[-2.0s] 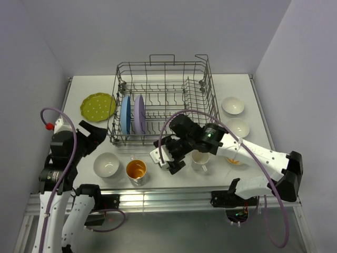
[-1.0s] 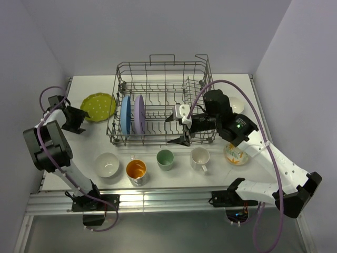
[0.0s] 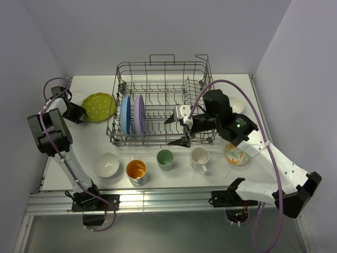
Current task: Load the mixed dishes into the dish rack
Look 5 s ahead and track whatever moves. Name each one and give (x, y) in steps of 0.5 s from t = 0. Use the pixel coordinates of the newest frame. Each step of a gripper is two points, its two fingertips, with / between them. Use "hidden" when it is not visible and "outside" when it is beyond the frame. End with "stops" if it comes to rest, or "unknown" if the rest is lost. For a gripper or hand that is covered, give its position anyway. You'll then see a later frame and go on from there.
green polka-dot plate: (98, 107) (99, 106) (95, 109) (90, 113) (87, 116) (83, 110) (81, 101) (82, 93) (89, 89) (97, 86) (100, 85)
robot's left gripper: (83, 122)/(87, 116) (87, 118)/(88, 116) (83, 119)/(84, 118) (80, 124)/(80, 123) (75, 131)/(76, 129) (74, 126)/(74, 124) (68, 115)/(68, 113) (69, 109)/(69, 107) (78, 105)/(78, 103) (84, 103)/(84, 101) (88, 101)/(88, 100)
robot's right gripper: (167, 143)/(165, 123) (168, 145)/(165, 125) (161, 141)/(157, 122) (135, 144)/(130, 125) (109, 139)/(108, 122) (109, 139)/(107, 121) (114, 138)/(110, 119) (120, 135)/(117, 115) (123, 128)/(119, 109) (123, 114)/(118, 95) (116, 112)/(110, 96)

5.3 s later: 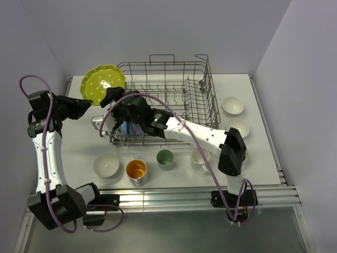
green polka-dot plate: (103, 85) (106, 87) (106, 86) (108, 87) (108, 88) (116, 74) (149, 54) (179, 48) (170, 88) (169, 92) (164, 102)
robot's left gripper: (90, 102)/(90, 101) (93, 104)/(93, 102) (93, 103)/(93, 102) (93, 105)/(94, 96) (92, 106)/(94, 92) (75, 95)/(85, 84) (69, 98)/(81, 87) (74, 108)/(85, 96) (76, 114)/(88, 102) (77, 117)/(89, 106) (78, 120)/(90, 108)
robot's right gripper: (113, 105)/(107, 90) (112, 106)/(106, 95) (111, 102)/(109, 99) (112, 102)/(110, 99) (112, 103)/(111, 100) (116, 90)/(115, 86) (136, 65)/(138, 61) (176, 49)/(180, 47) (170, 79)/(173, 79) (171, 81)/(173, 83) (165, 95)/(168, 96)

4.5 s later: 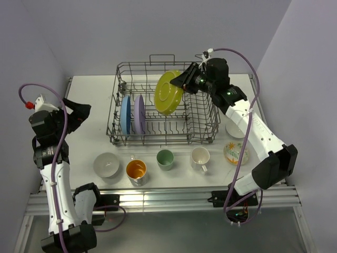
green polka-dot plate: (169, 92) (164, 102) (161, 108) (159, 111) (158, 112) (156, 112) (154, 112) (152, 112) (153, 113) (151, 113) (148, 112)
robot's right gripper: (171, 81)/(173, 83) (165, 95)/(168, 96) (161, 97)/(164, 99) (159, 100)/(162, 101) (158, 101)/(161, 103) (155, 102)/(158, 103) (150, 101)/(154, 102) (150, 101)/(154, 102) (151, 102)/(154, 103) (147, 103)/(151, 104) (138, 104)/(148, 106)

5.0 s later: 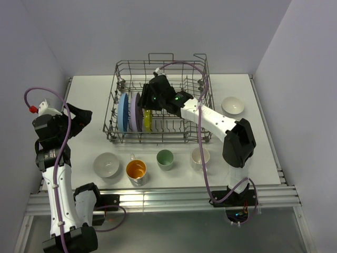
robot's left gripper: (77, 123)/(90, 112) (77, 123)/(90, 112) (77, 122)/(89, 111) (78, 117)/(91, 106) (81, 117)/(96, 111) (85, 122)/(99, 115) stops
robot's right gripper: (138, 105)/(148, 106) (138, 107)/(151, 108) (145, 103)/(159, 104) (162, 103)/(172, 94) (180, 137)/(178, 118) (218, 106)/(229, 93) (234, 97)/(244, 99) (221, 98)/(228, 98) (221, 104)/(227, 104) (217, 110)/(221, 110) (220, 109)/(221, 109)

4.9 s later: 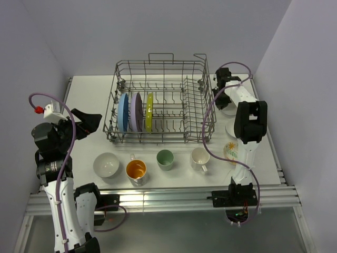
white bowl: (231, 106) (242, 107) (241, 81) (219, 45) (185, 43) (154, 54) (137, 64) (131, 73) (126, 79) (128, 79) (130, 79)
robot's left gripper: (86, 122)/(100, 115) (86, 121)/(100, 115) (86, 120)/(99, 112) (85, 109)/(96, 101) (87, 105)/(96, 95) (91, 104)/(99, 94) (91, 105)/(100, 95) (93, 109)/(101, 99) (93, 109)/(101, 99) (93, 110)/(102, 100) (94, 112)/(102, 101)
robot's right gripper: (220, 109)/(221, 109) (230, 106)/(230, 106) (234, 89)/(235, 89) (220, 44)/(221, 44) (171, 38)/(171, 38) (147, 49)/(147, 49) (134, 61)/(134, 61) (127, 70)/(127, 70) (124, 77)/(124, 77) (127, 74)/(127, 74) (129, 74)/(129, 74)

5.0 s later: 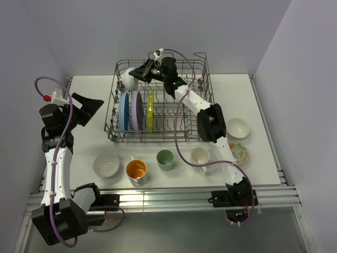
white bowl: (131, 79) (132, 81) (131, 80) (132, 80) (132, 80) (132, 80) (133, 82) (134, 86) (136, 89) stops
robot's left gripper: (94, 112)/(102, 101) (95, 112)/(103, 101) (95, 111)/(103, 100) (94, 109)/(102, 98) (92, 103)/(102, 93) (95, 101)/(105, 91) (97, 102)/(106, 92) (97, 102)/(107, 93) (98, 103)/(107, 93) (95, 102)/(105, 93) (90, 103)/(102, 94)
robot's right gripper: (129, 74)/(129, 74) (130, 74)/(130, 74) (130, 74)/(130, 74) (130, 74)/(130, 75) (131, 75)/(131, 75) (133, 76)/(133, 76) (135, 77)/(136, 77) (139, 82)/(139, 83) (137, 80)/(138, 86) (132, 77)/(138, 87) (132, 82)/(142, 89)

